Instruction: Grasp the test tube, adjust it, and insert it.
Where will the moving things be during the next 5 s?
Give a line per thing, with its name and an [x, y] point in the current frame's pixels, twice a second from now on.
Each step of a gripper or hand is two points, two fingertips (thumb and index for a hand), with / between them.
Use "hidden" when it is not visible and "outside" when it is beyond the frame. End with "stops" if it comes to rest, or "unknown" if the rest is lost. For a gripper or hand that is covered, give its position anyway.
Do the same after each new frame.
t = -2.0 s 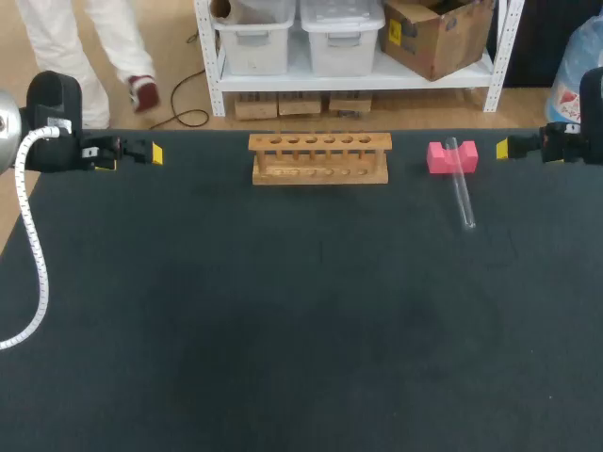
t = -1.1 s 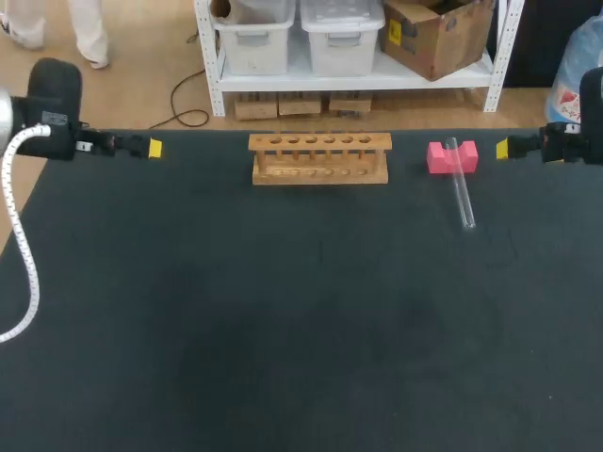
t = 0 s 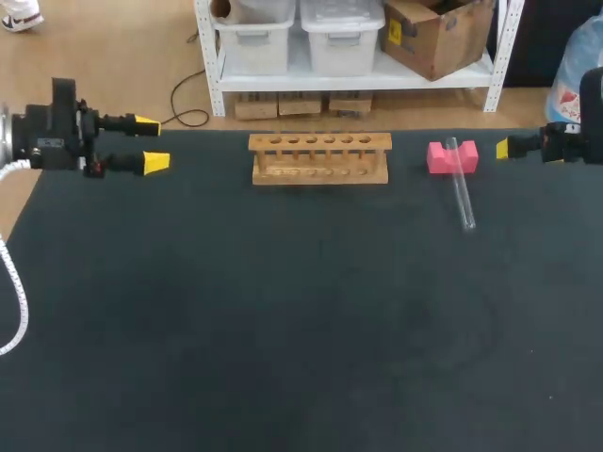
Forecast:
robot's left gripper: [159, 129]/[166, 158] [183, 133]/[194, 162] [187, 134]/[198, 163] stops
robot's right gripper: [501, 153]/[544, 156] [501, 153]/[544, 156] [501, 153]/[544, 156] [501, 153]/[544, 156] [501, 154]/[544, 156] [496, 151]/[543, 149] [492, 160]/[542, 153] [469, 162]/[521, 154] [449, 177]/[501, 167] [438, 183]/[488, 173] [436, 192]/[484, 182]

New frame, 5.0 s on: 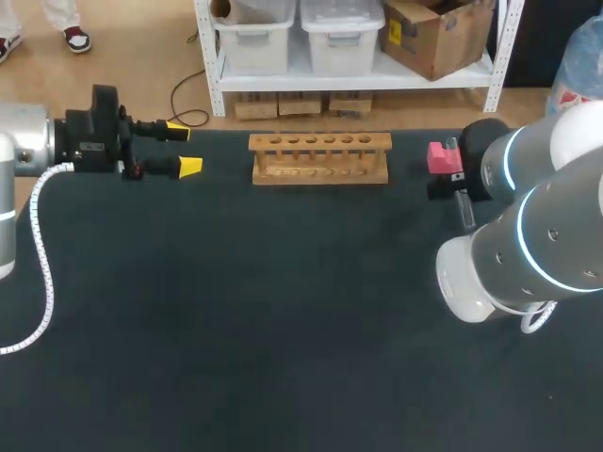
clear glass test tube: [460, 183] [461, 183] [462, 183] [464, 184] [462, 172] [460, 160] [421, 151] [392, 146] [371, 145] [358, 145] [354, 147]
robot's right gripper: [436, 192]/[484, 182] [446, 194]/[477, 189] [457, 194]/[470, 192] [461, 194]/[472, 193] [463, 186]/[475, 185] [454, 173]/[466, 172] [417, 159]/[429, 158] [384, 156]/[396, 155] [363, 156]/[374, 155] [354, 155]/[365, 154] [351, 158]/[363, 158]

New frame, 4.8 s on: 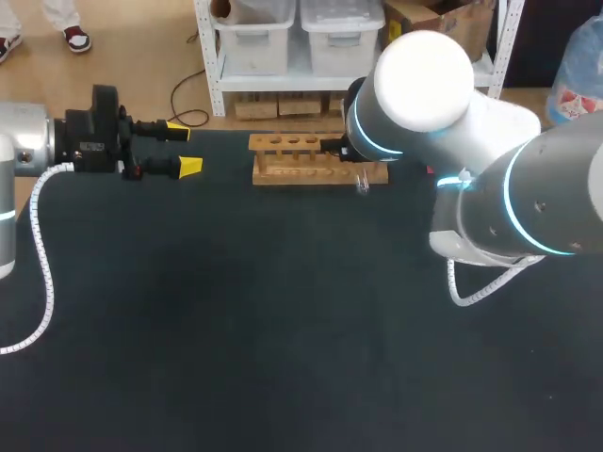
hand on the left: outside outside outside outside outside [40, 41]/[36, 52] [137, 53]/[134, 67] [230, 106]/[234, 93] [306, 136]/[317, 90] [207, 81]/[208, 55] [109, 26]/[100, 20]
hand on the right: outside outside outside outside outside outside [255, 29]/[267, 35] [271, 40]/[279, 46] [289, 38]/[295, 45] [289, 63]/[297, 69] [288, 88]/[299, 93]

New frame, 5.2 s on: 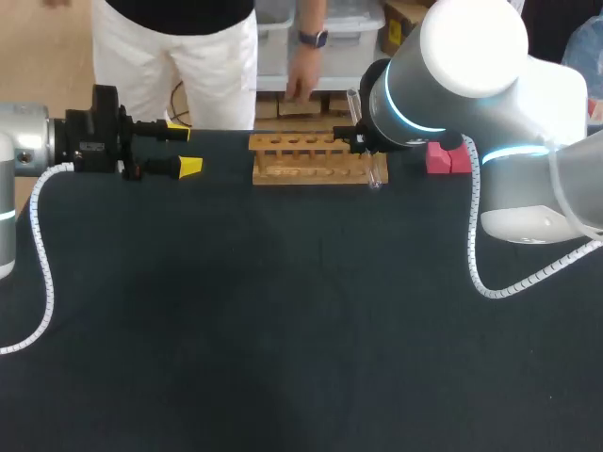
clear glass test tube: [364, 139] [364, 139] [363, 139] [361, 139] [353, 145] [348, 151] [348, 155] [346, 157] [344, 156] [345, 152] [354, 152]
hand on the left: [70, 4]/[57, 7] [59, 22]/[57, 31] [19, 15]/[18, 26] outside outside outside outside outside outside outside outside
hand on the right: [288, 98]/[300, 103] [149, 79]/[158, 87] [102, 43]/[113, 51] outside outside outside outside outside outside outside outside
robot's right gripper: [361, 151]/[373, 150] [361, 151]/[373, 150] [361, 151]/[373, 150] [361, 148]/[373, 148] [347, 159]/[359, 159] [344, 163]/[356, 163] [343, 166]/[355, 166] [344, 169]/[355, 169] [341, 167]/[352, 167] [338, 160]/[350, 161] [352, 160]/[364, 160]

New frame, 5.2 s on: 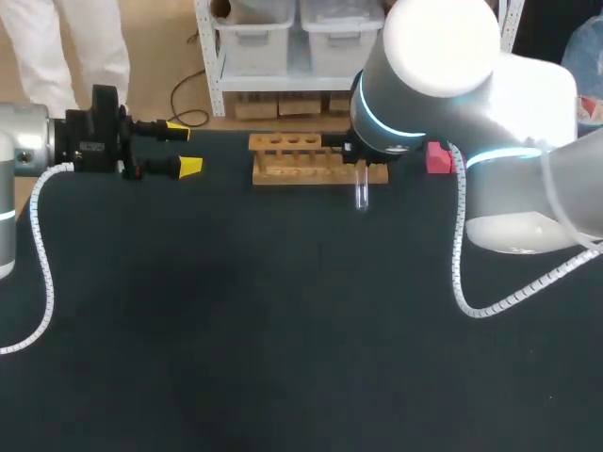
hand on the left: outside outside [80, 60]/[75, 73] [257, 135]/[257, 108] [365, 180]/[363, 127] [290, 69]/[292, 79] [81, 42]/[79, 55] outside outside outside outside
hand on the right: outside outside [197, 45]/[206, 54] [230, 42]/[240, 48] [269, 56]/[278, 62] [261, 56]/[270, 68] [226, 93]/[235, 103] outside outside outside outside

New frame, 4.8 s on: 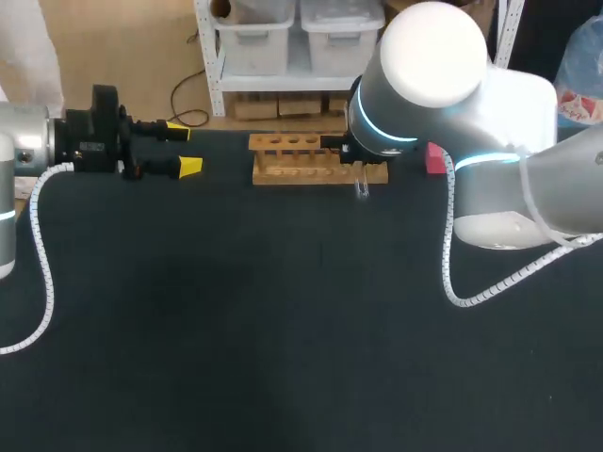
clear glass test tube: [355, 149] [352, 148] [350, 150] [349, 150] [349, 150] [349, 151] [355, 136] [358, 131] [360, 132] [363, 112] [367, 83]
robot's right gripper: [352, 161]/[364, 161] [349, 160]/[361, 160] [347, 163]/[359, 163] [346, 167]/[357, 167] [345, 170]/[357, 169] [344, 161]/[355, 161] [350, 143]/[363, 144] [353, 139]/[366, 139] [355, 139]/[368, 140] [359, 120]/[372, 121] [349, 102]/[362, 105]

